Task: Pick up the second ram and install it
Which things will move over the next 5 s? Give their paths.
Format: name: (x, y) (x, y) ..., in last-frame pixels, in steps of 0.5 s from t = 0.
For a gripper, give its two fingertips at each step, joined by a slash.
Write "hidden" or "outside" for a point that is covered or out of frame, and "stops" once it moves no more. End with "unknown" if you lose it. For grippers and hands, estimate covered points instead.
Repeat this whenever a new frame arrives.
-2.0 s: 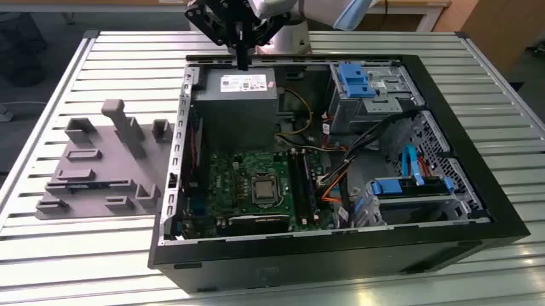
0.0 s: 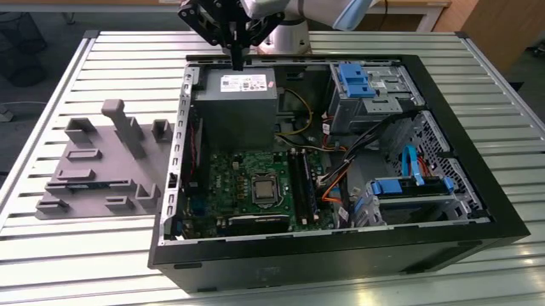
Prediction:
gripper: (239, 71)/(238, 71) (236, 71)/(236, 71) (233, 71)/(232, 71) (229, 71)/(229, 71) (226, 71)/(226, 71) (223, 71)/(223, 71) stops

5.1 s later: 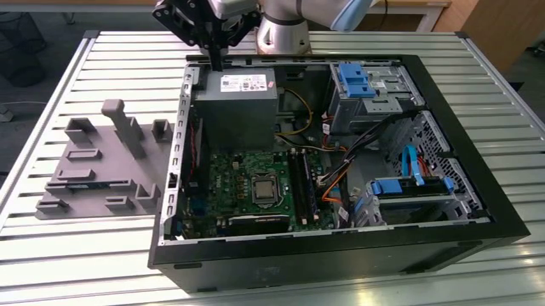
gripper: (219, 71)/(219, 71) (218, 71)/(218, 71) (217, 71)/(217, 71) (216, 71)/(215, 71) (214, 71)/(214, 71) (213, 71)/(213, 71) (212, 71)/(211, 71) (211, 71)/(210, 71) stops

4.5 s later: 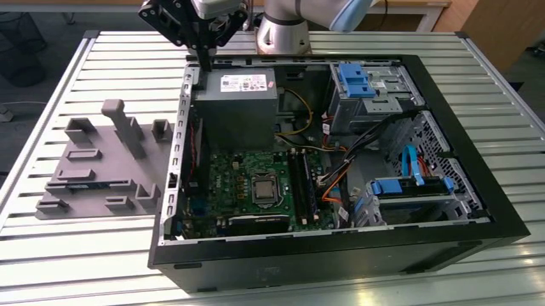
gripper: (208, 71)/(208, 71) (207, 71)/(207, 71) (206, 71)/(206, 71) (205, 71)/(204, 71) (203, 71)/(202, 71) (200, 72)/(200, 72) (197, 72)/(197, 72) (195, 72)/(195, 72) (195, 72)/(194, 72) (192, 72)/(192, 72) (190, 72)/(190, 72)

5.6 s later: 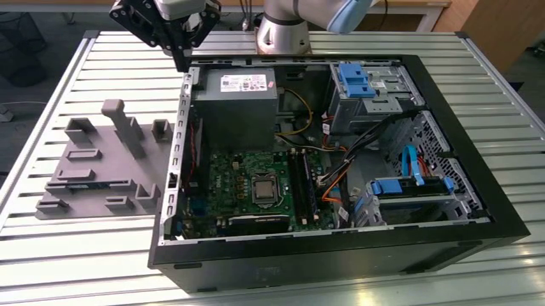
gripper: (186, 72)/(186, 72) (183, 72)/(183, 72) (181, 72)/(181, 72) (179, 72)/(178, 72) (176, 73)/(176, 73) (176, 73)/(175, 73) (174, 75)/(174, 75) (170, 76)/(170, 76) (165, 76)/(165, 76) (162, 76)/(161, 76) (160, 76)/(160, 76)

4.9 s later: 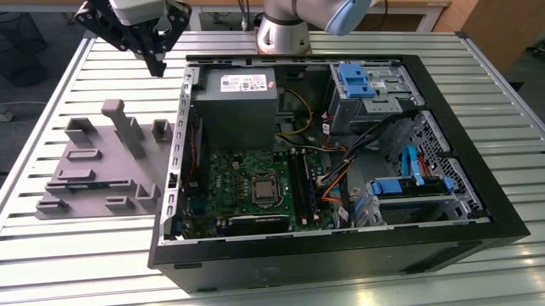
gripper: (161, 76)/(160, 76) (160, 76)/(160, 76) (159, 77)/(159, 77) (156, 78)/(155, 78) (150, 78)/(150, 78) (143, 78)/(142, 78) (139, 78)/(138, 78) (138, 78)/(138, 78) (138, 78)/(137, 78) (135, 78)/(134, 78) (130, 78)/(130, 78)

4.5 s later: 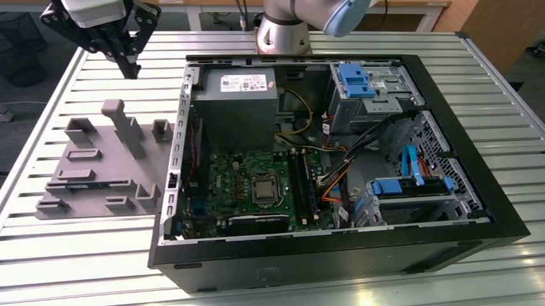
gripper: (135, 78)/(134, 78) (130, 78)/(130, 78) (127, 79)/(126, 79) (125, 81)/(124, 81) (120, 84)/(120, 84) (118, 84)/(117, 84) (117, 84)/(117, 84) (117, 85)/(116, 85) (113, 85)/(113, 85) (109, 85)/(109, 85) (109, 85)/(108, 85)

